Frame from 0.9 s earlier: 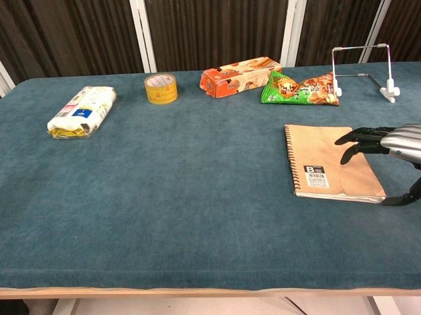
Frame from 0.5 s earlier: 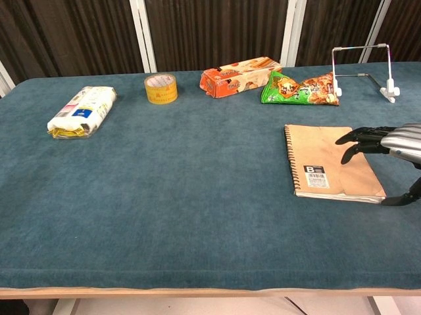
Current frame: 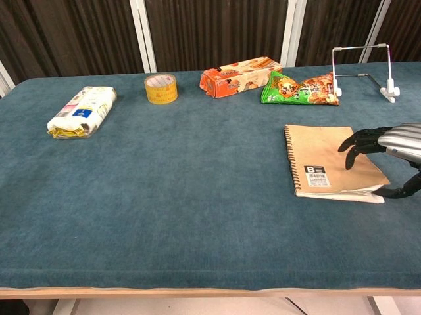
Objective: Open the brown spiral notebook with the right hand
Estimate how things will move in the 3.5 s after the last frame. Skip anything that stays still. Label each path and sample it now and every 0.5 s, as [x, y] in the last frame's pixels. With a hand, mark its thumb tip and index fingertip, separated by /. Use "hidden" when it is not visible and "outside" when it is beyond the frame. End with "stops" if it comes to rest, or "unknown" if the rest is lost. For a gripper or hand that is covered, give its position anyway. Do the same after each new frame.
brown spiral notebook: [332, 163] [332, 163] [302, 156] [284, 145] [276, 137] [269, 141] [266, 144] [266, 144]
silver and black robot hand: [374, 192]/[347, 168] [366, 170]/[355, 166] [304, 139]/[288, 131] [258, 112]/[242, 101] [242, 105]/[219, 92] [243, 112]/[211, 84] [253, 118]/[227, 65] [309, 137]/[278, 66]

